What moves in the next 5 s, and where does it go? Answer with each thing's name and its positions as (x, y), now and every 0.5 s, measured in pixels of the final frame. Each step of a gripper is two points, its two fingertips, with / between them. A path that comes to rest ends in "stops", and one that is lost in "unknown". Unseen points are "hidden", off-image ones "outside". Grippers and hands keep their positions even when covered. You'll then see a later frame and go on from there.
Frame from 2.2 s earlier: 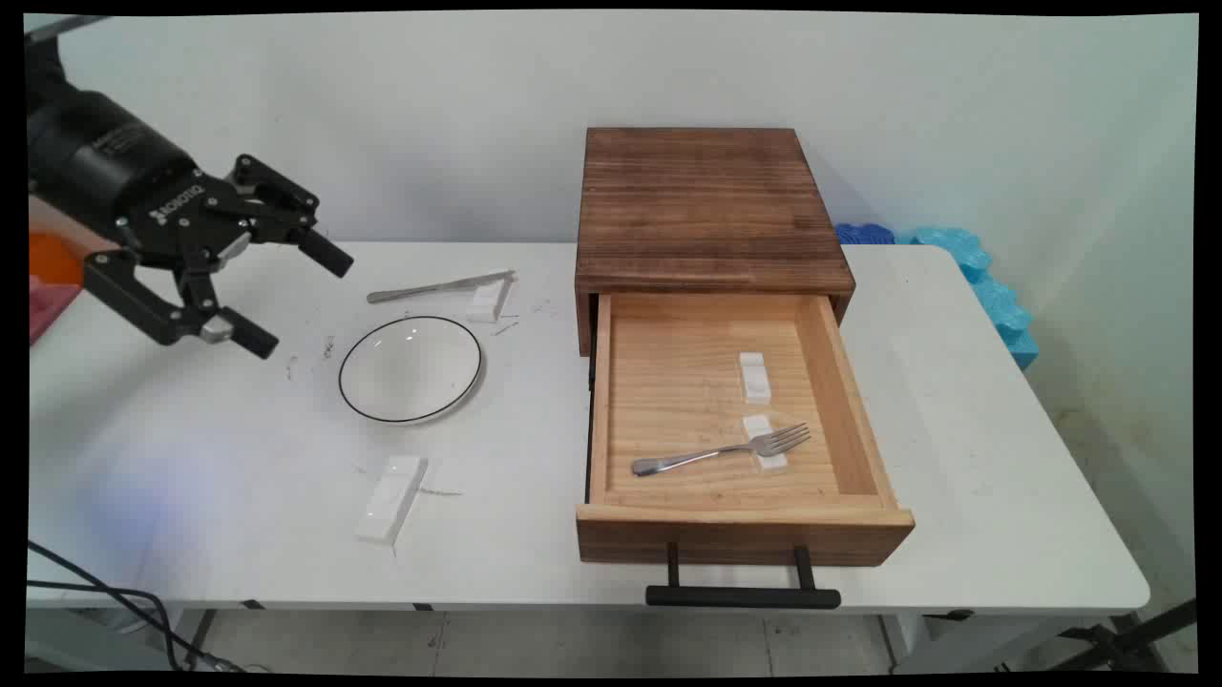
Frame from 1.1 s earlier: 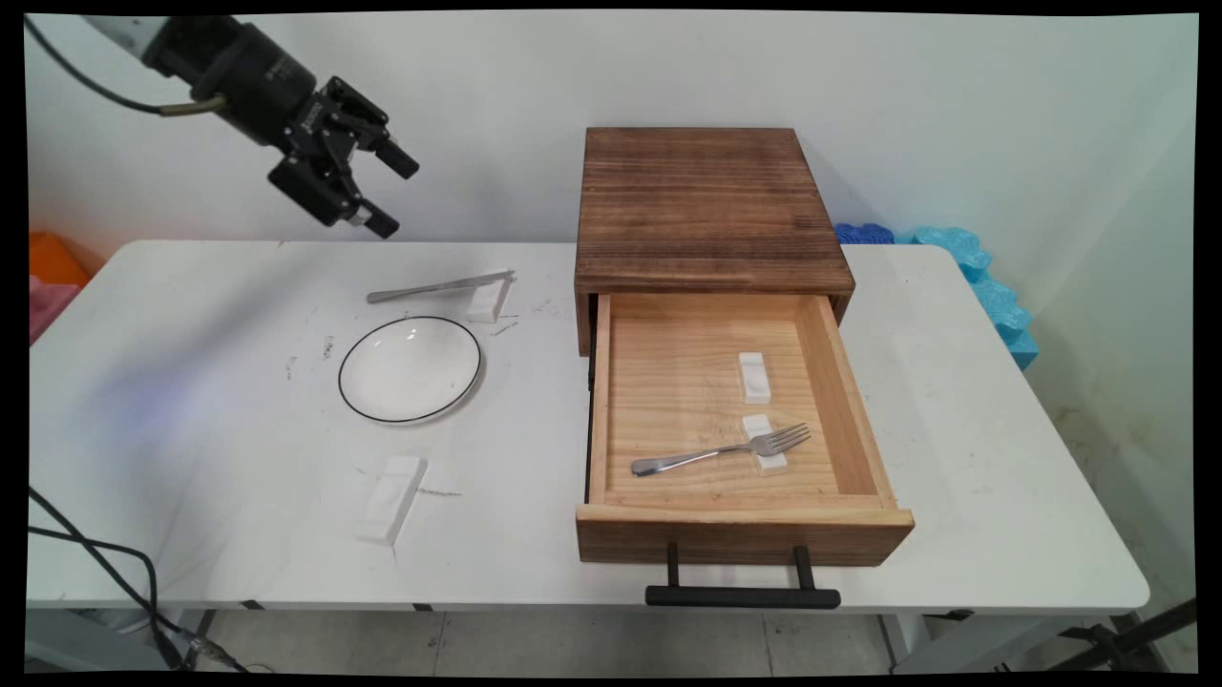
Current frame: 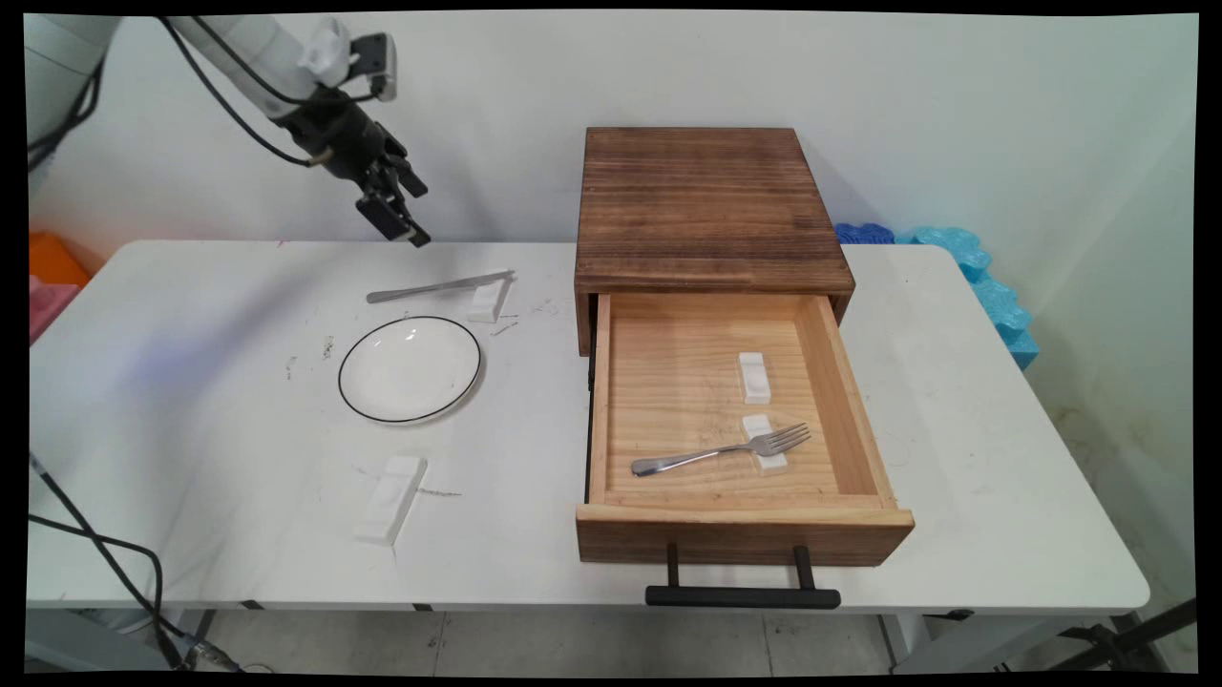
silver table knife: (441, 286) (441, 286) (441, 286) (441, 286) (441, 286) (441, 286) (441, 286) (443, 285) (442, 280) (426, 266) (402, 254)
black robot gripper: (424, 242)/(422, 193) (435, 265)/(431, 220) (445, 284)/(439, 240) (444, 293)/(440, 250) (442, 300)/(440, 258) (439, 305)/(438, 264) (444, 298)/(442, 279) (447, 294)/(445, 281) (445, 288)/(444, 277) (430, 274)/(430, 263) (407, 262)/(408, 250)

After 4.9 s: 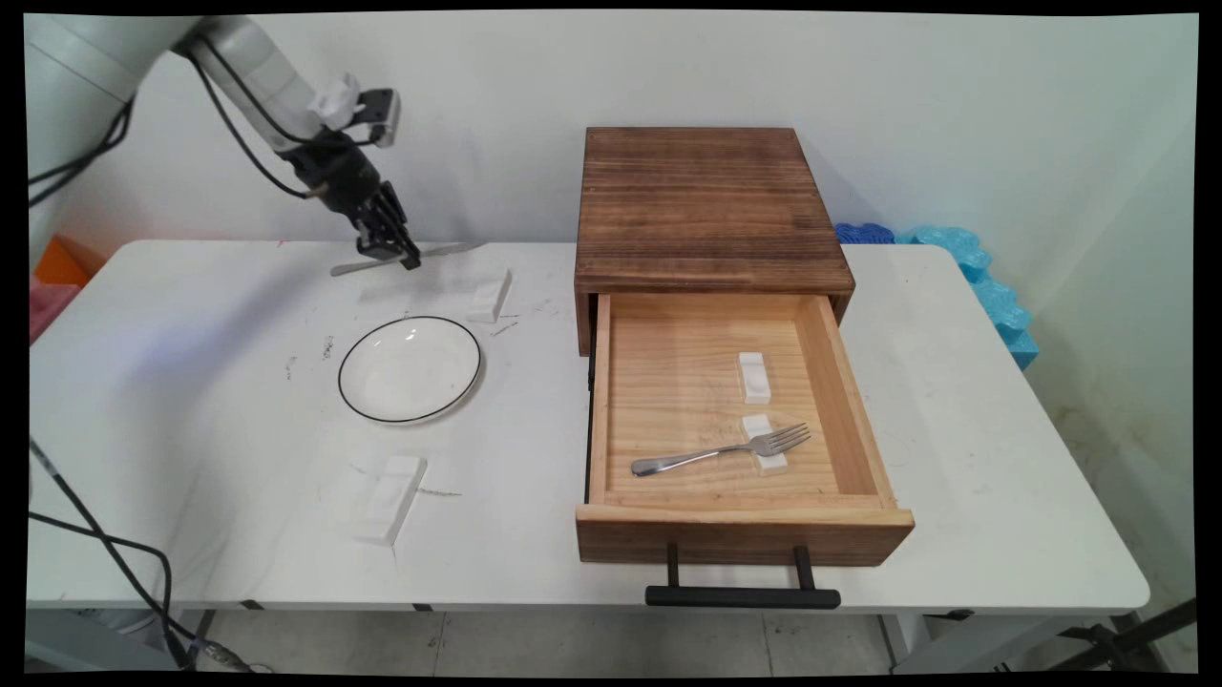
silver table knife: (409, 258) (382, 244) (355, 232) (367, 220) (421, 220) (509, 222) (585, 226) (647, 231) (699, 239) (731, 259) (723, 282)
black robot gripper: (414, 265)/(414, 254) (385, 255)/(388, 241) (353, 244)/(359, 230) (365, 233)/(373, 220) (419, 235)/(426, 220) (507, 239)/(511, 224) (584, 245)/(586, 228) (647, 250)/(649, 233) (697, 256)/(699, 240) (729, 276)/(730, 261) (717, 297)/(719, 282)

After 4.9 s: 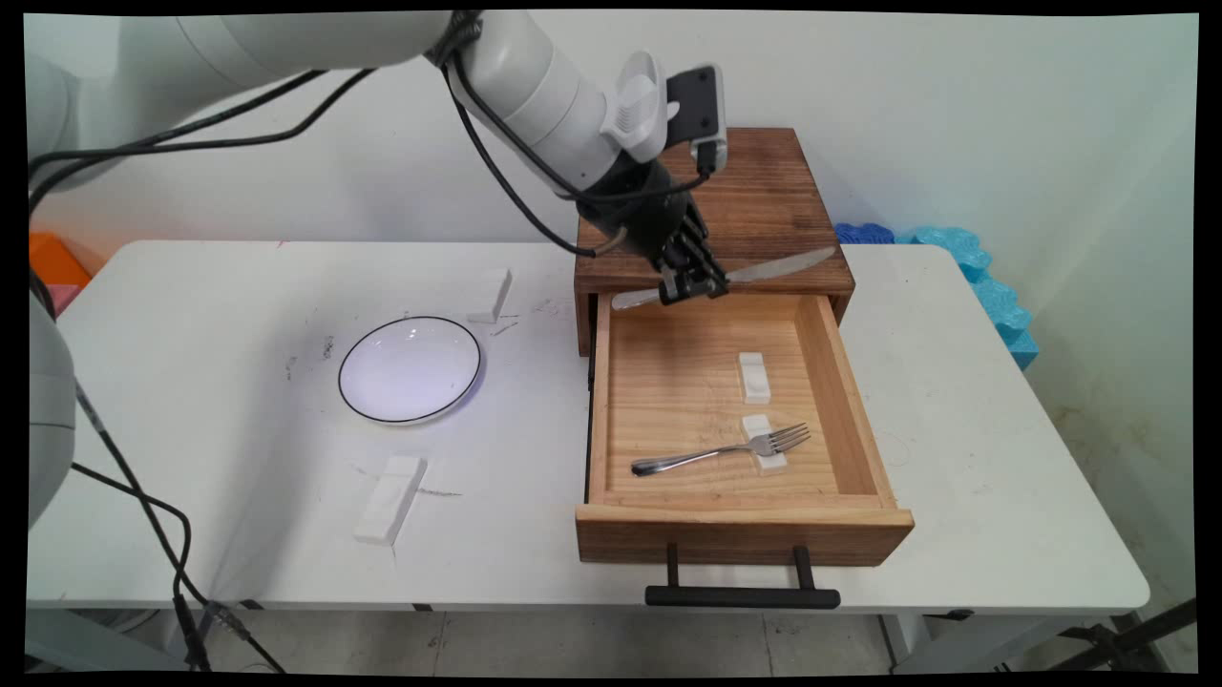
silver table knife: (724, 279) (718, 304) (720, 314) (723, 324) (726, 333) (725, 344) (724, 347) (722, 350) (722, 361) (722, 366) (723, 372)
black robot gripper: (718, 294)/(720, 279) (713, 315)/(714, 302) (715, 326)/(716, 312) (717, 335)/(718, 322) (720, 345)/(720, 332) (718, 355)/(718, 342) (718, 358)/(718, 345) (718, 361)/(718, 348) (718, 372)/(718, 359) (719, 377)/(719, 364) (721, 382)/(721, 369)

